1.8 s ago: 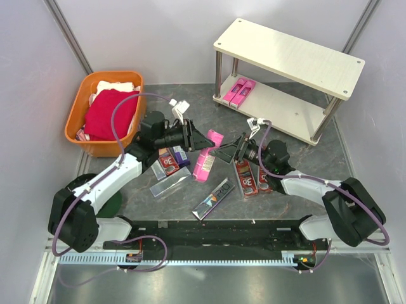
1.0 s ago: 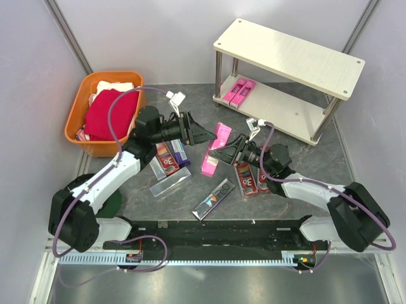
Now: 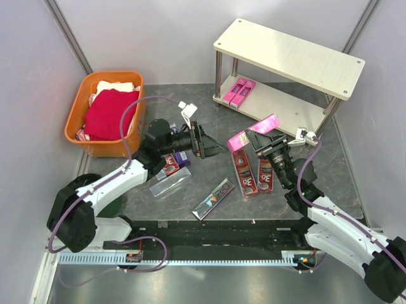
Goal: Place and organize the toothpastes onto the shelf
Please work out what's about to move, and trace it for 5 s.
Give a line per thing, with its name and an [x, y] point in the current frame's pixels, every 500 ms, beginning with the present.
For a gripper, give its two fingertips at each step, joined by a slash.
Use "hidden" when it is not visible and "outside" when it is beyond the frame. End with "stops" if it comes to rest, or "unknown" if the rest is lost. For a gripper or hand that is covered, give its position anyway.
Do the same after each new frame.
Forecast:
pink toothpaste box: [254, 133] [253, 133] [254, 133] [254, 132] [253, 133] [252, 136] [246, 136] [235, 134] [241, 126] [254, 109] [257, 99]
robot's left gripper: [222, 144]/[228, 148] [235, 147]/[239, 149] [237, 146]/[239, 147] [236, 145]/[238, 146] [234, 142]/[237, 144] [234, 140]/[235, 141] [230, 141]/[232, 142] [215, 142]/[216, 142] [223, 139]/[224, 137] [247, 116]/[248, 113] [249, 110]/[250, 105]
robot's right gripper: [246, 130]/[248, 131] [245, 131]/[246, 132] [242, 129]/[244, 132] [242, 130]/[244, 132] [242, 132]/[243, 133] [243, 132]/[244, 133] [240, 131]/[245, 136] [243, 132]/[249, 137] [266, 128]/[273, 134] [270, 128]/[280, 134] [272, 128]/[282, 134]

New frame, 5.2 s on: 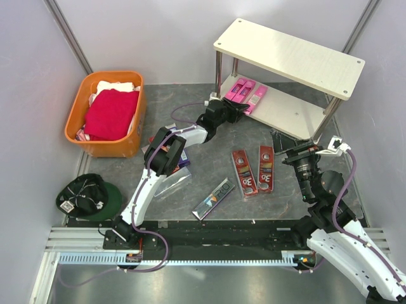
silver and purple toothpaste box: [214, 199] [214, 199] [214, 199] [214, 199] [214, 199] [214, 199] [213, 199] [211, 191] [209, 159] [217, 142] [219, 141]
robot's left gripper: [247, 110]/[248, 106] [245, 110]/[249, 96] [233, 129]/[239, 116] [214, 130]/[227, 125] [200, 167]/[218, 170] [204, 183]/[222, 192] [211, 188]/[227, 198] [214, 184]/[224, 189] [208, 144]/[218, 143] [218, 126]/[227, 125] [220, 129]/[228, 127]
robot's right gripper: [271, 129]/[282, 135] [270, 130]/[281, 136] [266, 131]/[278, 136] [256, 132]/[269, 138] [244, 135]/[258, 140] [243, 134]/[257, 140] [243, 135]/[257, 140] [244, 135]/[259, 140] [228, 148]/[242, 150] [209, 166]/[219, 166] [212, 158]/[221, 159]

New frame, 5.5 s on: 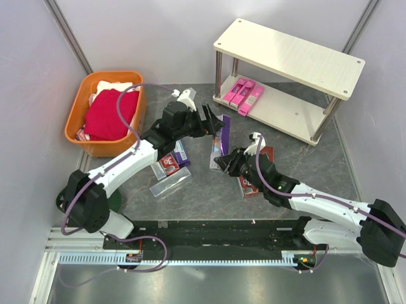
silver and purple toothpaste box: [220, 143] [226, 146] [243, 133] [255, 118] [260, 108] [261, 106] [258, 106] stops
robot's left gripper: [207, 127]/[223, 124] [182, 132]/[202, 129] [173, 143]/[194, 142] [172, 149]/[192, 150] [173, 155]/[193, 156] [174, 158]/[193, 159] [175, 160]/[195, 161] [175, 163]/[194, 164] [175, 163]/[194, 164] [175, 163]/[194, 164] [171, 162]/[191, 163]
robot's right gripper: [216, 159]/[220, 159] [222, 161]/[226, 162] [239, 148]/[243, 150] [248, 128]/[251, 131] [250, 118]/[253, 122] [255, 111]/[258, 115] [254, 108]/[262, 119] [257, 108]/[262, 115] [257, 105]/[261, 110] [258, 104]/[267, 116] [259, 108]/[270, 120]

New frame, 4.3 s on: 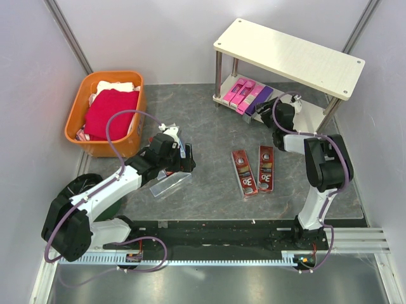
purple toothpaste box with open flap: [178, 146] [178, 146] [178, 146] [178, 146] [180, 146] [187, 143] [199, 138] [202, 139] [203, 138] [219, 136] [255, 124]
robot's left gripper: [175, 163]/[194, 164] [173, 161]/[192, 162] [168, 161]/[188, 162] [171, 145]/[190, 143] [172, 143]/[188, 140] [180, 145]/[190, 143] [197, 135]/[204, 131] [201, 137]/[208, 132] [200, 134]/[207, 129] [195, 132]/[207, 125] [191, 135]/[205, 128]
robot's right gripper: [258, 104]/[264, 113] [260, 103]/[270, 115] [256, 116]/[268, 126] [248, 128]/[260, 137] [247, 133]/[259, 141] [240, 142]/[253, 148] [226, 152]/[241, 155] [197, 160]/[213, 160] [198, 154]/[205, 155] [213, 155]/[220, 156] [247, 140]/[253, 143]

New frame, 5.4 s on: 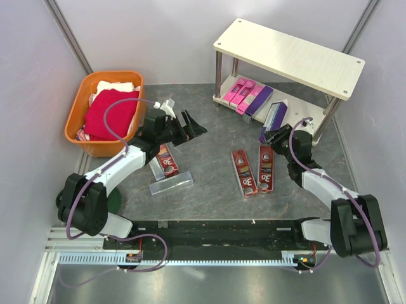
purple toothpaste box with open flap: [273, 122] [269, 108] [268, 107] stops
robot's left gripper: [192, 137]/[206, 130] [193, 140]/[206, 134] [192, 142]/[206, 135] [193, 143]/[206, 137] [192, 145]/[206, 139] [193, 145]/[206, 139] [194, 148]/[208, 143] [205, 161]/[220, 157] [227, 166]/[245, 165] [236, 165]/[255, 166] [243, 167]/[250, 168]
robot's right gripper: [264, 132]/[269, 137] [261, 117]/[265, 122] [261, 115]/[264, 121] [258, 109]/[266, 120] [259, 107]/[269, 118] [255, 106]/[267, 116] [265, 104]/[278, 114] [261, 124]/[275, 132] [263, 138]/[278, 145] [263, 140]/[278, 147] [262, 142]/[278, 149]

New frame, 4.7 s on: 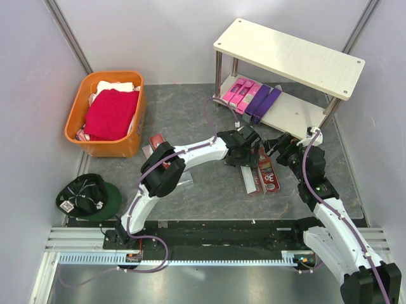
red 3D toothpaste box: [249, 172] [242, 175] [217, 148] [213, 139] [213, 139] [212, 140] [211, 139] [209, 133] [218, 94] [235, 42] [250, 20]
robot's left gripper: [235, 166]/[255, 167] [241, 169]/[248, 170] [219, 142]/[224, 141] [217, 130]/[220, 131] [221, 130]/[222, 131] [222, 132]/[222, 132] [212, 133]/[219, 136] [194, 131]/[208, 135] [177, 126]/[195, 129] [175, 135]/[193, 139] [176, 140]/[194, 143]
robot's right gripper: [263, 141]/[278, 148] [262, 143]/[277, 150] [251, 145]/[265, 148] [219, 161]/[229, 158] [209, 160]/[215, 156] [210, 156]/[211, 155] [210, 154]/[211, 153] [209, 149]/[211, 148] [210, 124]/[214, 123] [231, 62]/[235, 63] [245, 38]/[248, 40]

